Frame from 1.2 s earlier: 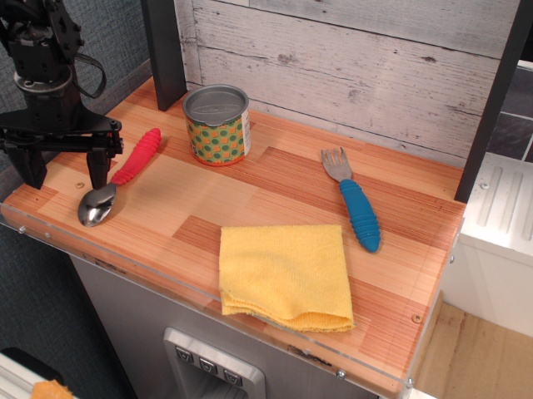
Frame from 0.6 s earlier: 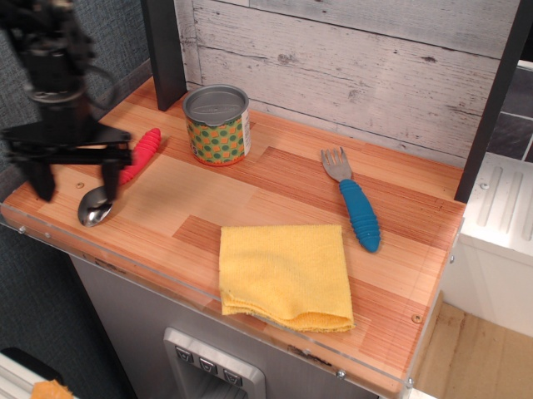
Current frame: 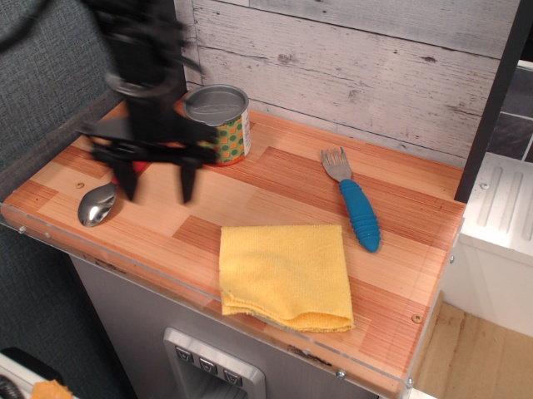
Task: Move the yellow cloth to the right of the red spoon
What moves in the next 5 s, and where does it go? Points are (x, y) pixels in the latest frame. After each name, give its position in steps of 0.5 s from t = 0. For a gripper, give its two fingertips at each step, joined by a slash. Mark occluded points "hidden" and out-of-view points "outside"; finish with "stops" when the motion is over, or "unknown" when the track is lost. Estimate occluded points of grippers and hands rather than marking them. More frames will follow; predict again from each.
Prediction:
yellow cloth: (285, 275) (285, 275) (285, 276) (286, 277) (273, 260) (258, 239) (247, 224) (231, 219) (205, 219) (185, 226) (165, 233)
black robot gripper: (131, 200)/(187, 203) (229, 235)/(245, 235) (260, 264)/(273, 265) (279, 289)/(293, 291) (270, 276)/(283, 278) (254, 252)/(265, 256) (240, 236)/(251, 241) (224, 230)/(235, 235) (197, 229)/(207, 234) (178, 236)/(188, 241) (159, 244)/(169, 249)

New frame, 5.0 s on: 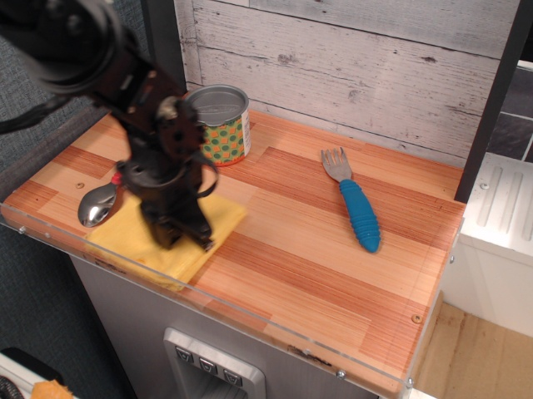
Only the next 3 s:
black robot gripper: (159, 244)/(169, 249) (129, 247)/(153, 261) (112, 228)/(162, 255) (111, 189)/(164, 216) (108, 162)/(163, 188) (115, 158)/(173, 183) (151, 170)/(212, 197)

